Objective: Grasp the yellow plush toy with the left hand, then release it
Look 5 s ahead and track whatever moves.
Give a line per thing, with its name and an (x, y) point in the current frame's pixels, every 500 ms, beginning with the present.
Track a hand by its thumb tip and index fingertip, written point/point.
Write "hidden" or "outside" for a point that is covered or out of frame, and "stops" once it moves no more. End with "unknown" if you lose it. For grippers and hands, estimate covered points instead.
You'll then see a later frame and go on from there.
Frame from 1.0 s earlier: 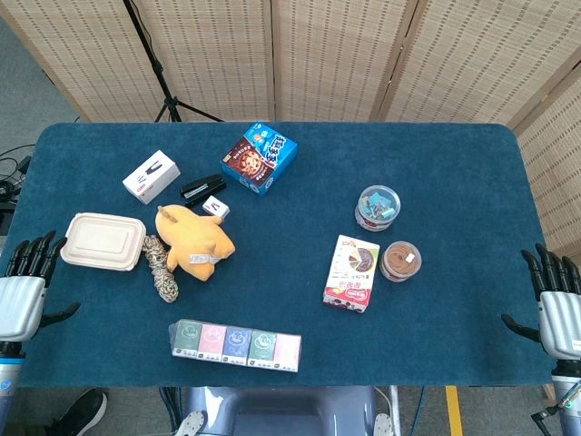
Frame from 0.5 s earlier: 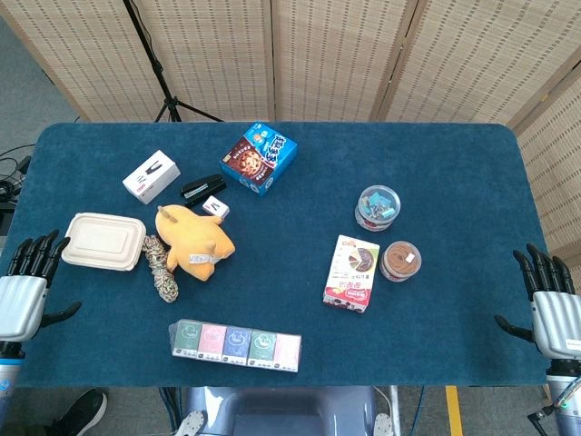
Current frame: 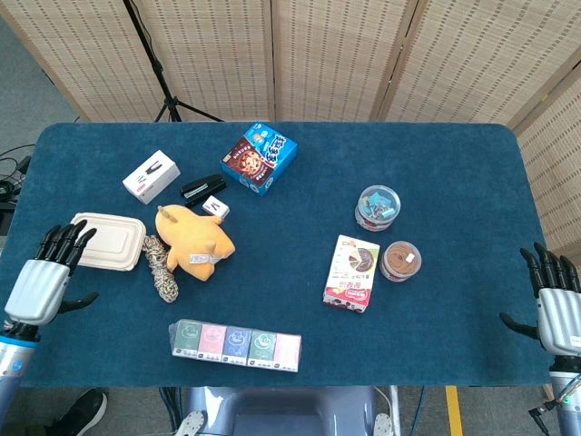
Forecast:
left hand: (98, 294)/(96, 229) (182, 281)/(189, 216) (222, 278)/(233, 220) (239, 274)/(249, 221) (236, 267)/(243, 216) (221, 246)/(218, 199) (213, 242)/(212, 192) (230, 269)/(243, 214) (239, 265)/(248, 215) (230, 244)/(231, 201) (217, 235)/(217, 193)
right hand: (500, 314)/(520, 248) (503, 312)/(524, 249) (507, 312)/(529, 248) (510, 312)/(532, 249) (511, 312)/(534, 250) (512, 313)/(535, 251) (510, 313)/(533, 251) (512, 313)/(536, 251) (514, 312)/(539, 251) (510, 315)/(533, 253) (511, 315)/(532, 253)

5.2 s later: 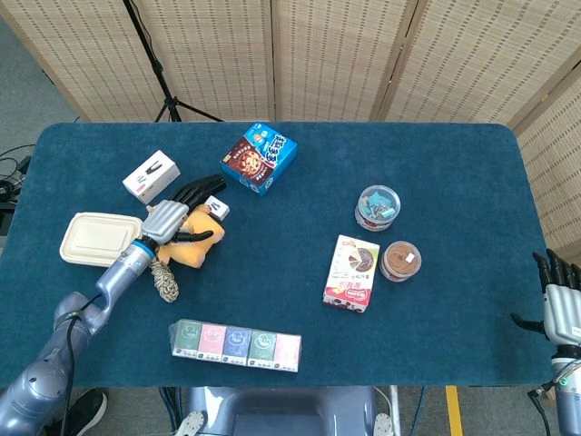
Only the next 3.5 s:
left hand: (212, 233)/(212, 190) (218, 247)/(227, 197) (240, 273)/(257, 220) (240, 263)/(248, 214) (221, 242)/(221, 198) (212, 237)/(212, 191) (206, 251)/(219, 193) (159, 269)/(156, 205)

